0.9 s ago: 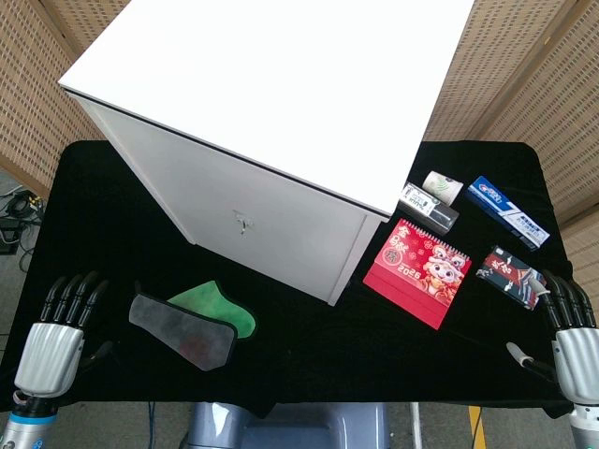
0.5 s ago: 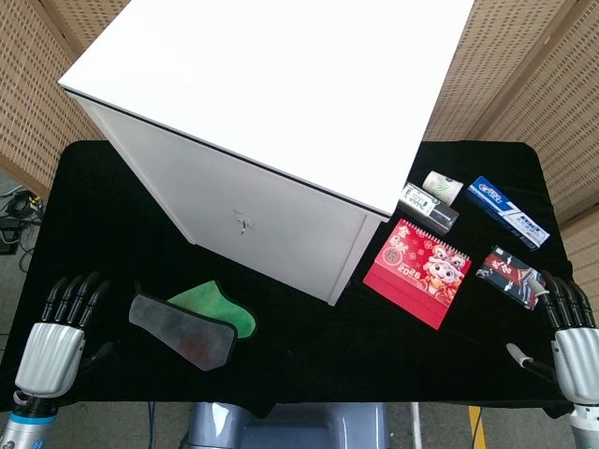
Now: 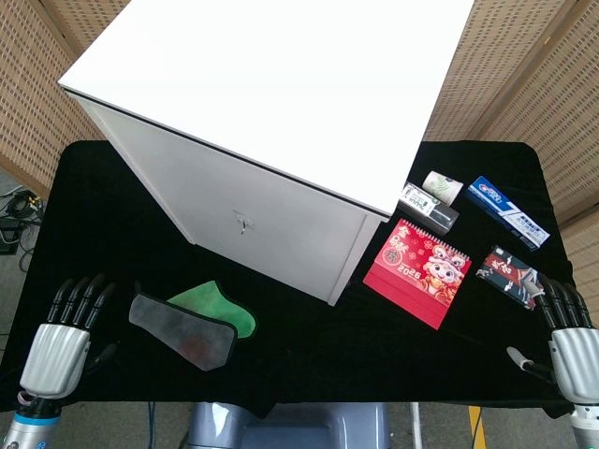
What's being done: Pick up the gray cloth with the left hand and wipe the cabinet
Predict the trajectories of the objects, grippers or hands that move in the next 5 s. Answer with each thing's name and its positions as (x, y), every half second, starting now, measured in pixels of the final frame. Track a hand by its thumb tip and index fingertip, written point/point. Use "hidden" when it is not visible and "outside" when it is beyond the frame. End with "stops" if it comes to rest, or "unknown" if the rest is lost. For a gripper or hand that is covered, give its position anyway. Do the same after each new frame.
gray and green cloth: (194, 324) (194, 324) (194, 324) (194, 324) (197, 321) (199, 314) (196, 308) (203, 304) (224, 309) (245, 311) (255, 314)
left robot hand: (115, 346)/(114, 284) (125, 351)/(134, 294) (127, 344)/(144, 301) (138, 326)/(153, 301) (143, 311)/(152, 305) (150, 295)/(161, 293) (154, 280)/(160, 284) (164, 267)/(166, 276) (189, 269)/(188, 281) (212, 271)/(210, 285) (226, 273)/(224, 286)
right robot hand: (509, 349)/(524, 283) (509, 348)/(528, 282) (507, 347)/(524, 281) (508, 345)/(529, 280) (509, 344)/(532, 278) stops

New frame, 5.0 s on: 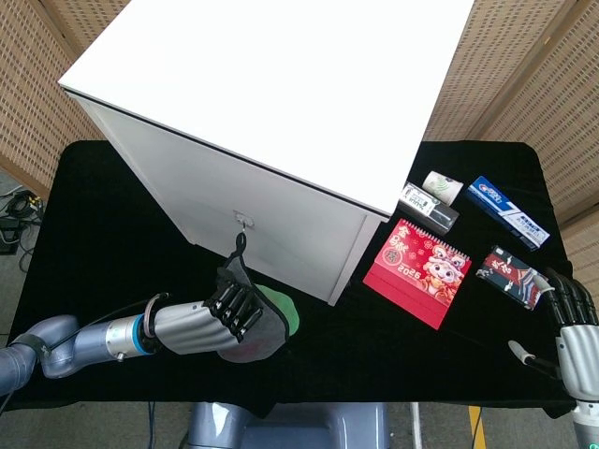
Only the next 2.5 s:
gray and green cloth: (255, 314) (256, 313) (255, 308) (253, 303) (247, 304) (248, 285)
left robot hand: (226, 273)/(224, 286) (228, 271)/(225, 284) (227, 267)/(224, 280) (225, 266)/(223, 278) (225, 264)/(225, 275) (219, 277)/(251, 268)

